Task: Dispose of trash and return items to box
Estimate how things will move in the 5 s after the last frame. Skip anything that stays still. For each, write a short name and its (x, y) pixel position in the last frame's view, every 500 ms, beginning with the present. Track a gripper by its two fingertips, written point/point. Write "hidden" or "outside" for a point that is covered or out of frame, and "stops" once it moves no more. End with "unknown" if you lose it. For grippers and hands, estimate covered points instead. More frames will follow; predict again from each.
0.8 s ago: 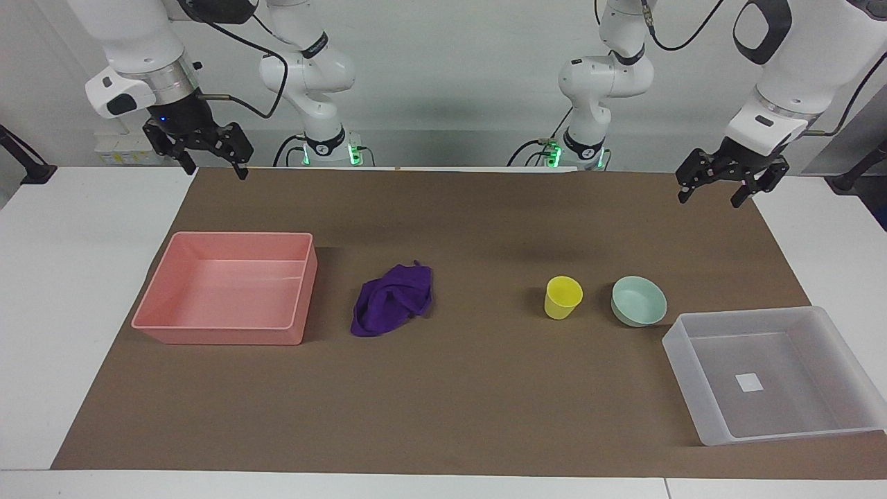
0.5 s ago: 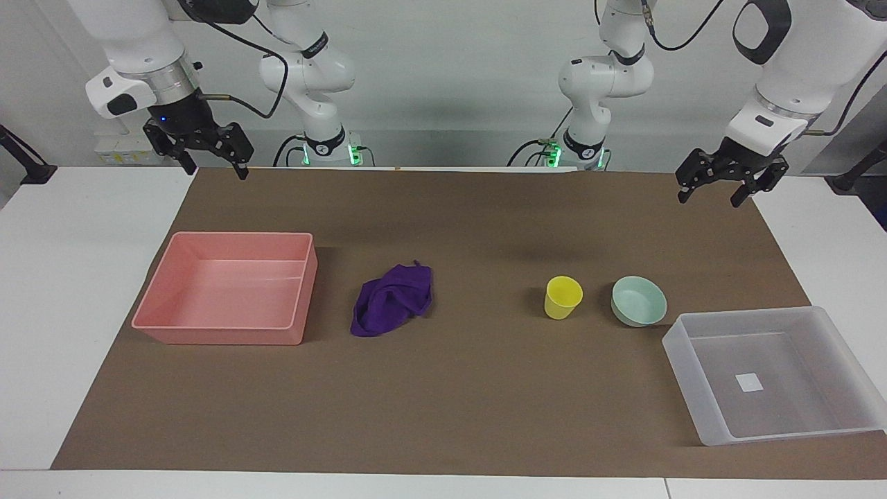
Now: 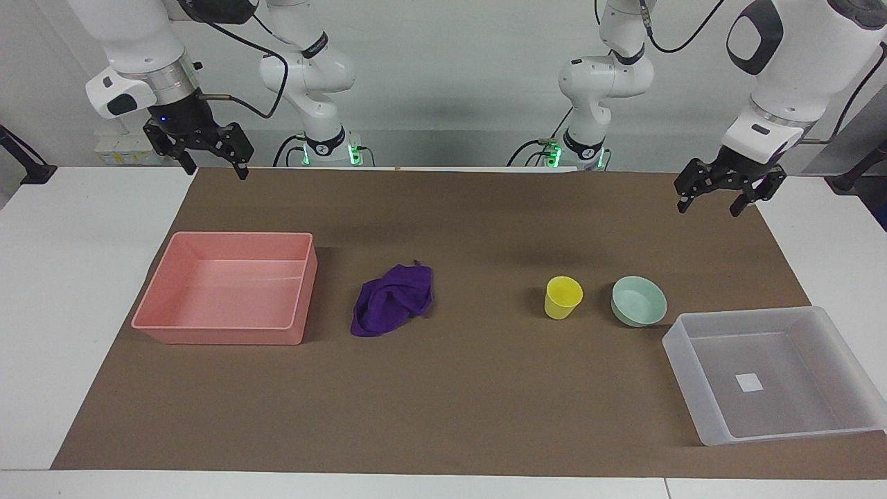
purple cloth: (392, 299) (392, 299) (392, 299) (392, 299) (392, 299) (389, 300) (390, 297) (389, 281) (356, 255) (255, 251) (222, 270)
mint green bowl: (639, 301) (639, 301) (639, 301) (639, 301) (641, 309) (675, 300) (727, 325) (753, 366) (742, 386) stops
robot's left gripper: (685, 209)/(734, 212) (672, 253)/(717, 253) (661, 300)/(702, 298) (650, 318)/(687, 315) (660, 318)/(667, 317) (692, 291)/(693, 290) (764, 314)/(766, 314) (792, 369)/(793, 369) (770, 382)/(772, 381) (760, 367)/(801, 361) (686, 309)/(736, 309)
robot's right gripper: (192, 173)/(241, 177) (212, 192)/(261, 194) (293, 244)/(340, 244) (349, 293)/(390, 292) (362, 300)/(401, 296) (366, 309)/(399, 302) (382, 304)/(385, 304) (389, 280)/(391, 281) (355, 251)/(357, 251) (247, 245)/(249, 245) (206, 267)/(208, 267)

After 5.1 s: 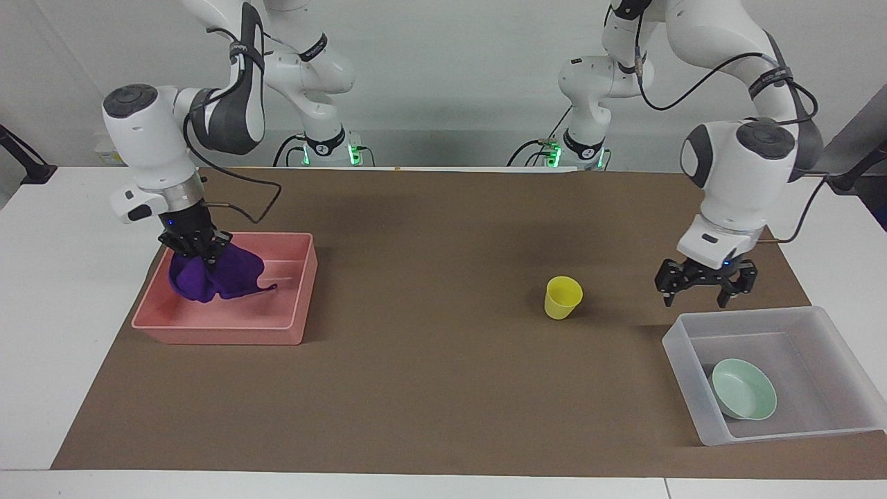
purple cloth: (219, 273) (238, 295) (252, 294) stops
yellow cup: (563, 297) (563, 297) (560, 306) (567, 311) (639, 317) (737, 343) (753, 373) (761, 394) stops
robot's left gripper: (670, 305)/(720, 305) (583, 300)/(624, 301) (569, 316)/(576, 317) (585, 314)/(587, 314) (688, 325)/(691, 324) (766, 358)/(768, 357) (783, 388)/(785, 387) (755, 389)/(765, 384) (751, 359)/(799, 355) (693, 287)/(747, 291) (675, 223)/(729, 227)
robot's right gripper: (209, 271)/(211, 271) (231, 295)/(233, 295) (239, 294)/(249, 296) (234, 278)/(273, 283) (229, 234)/(273, 241) (205, 178)/(252, 186) (192, 163)/(240, 169) stops

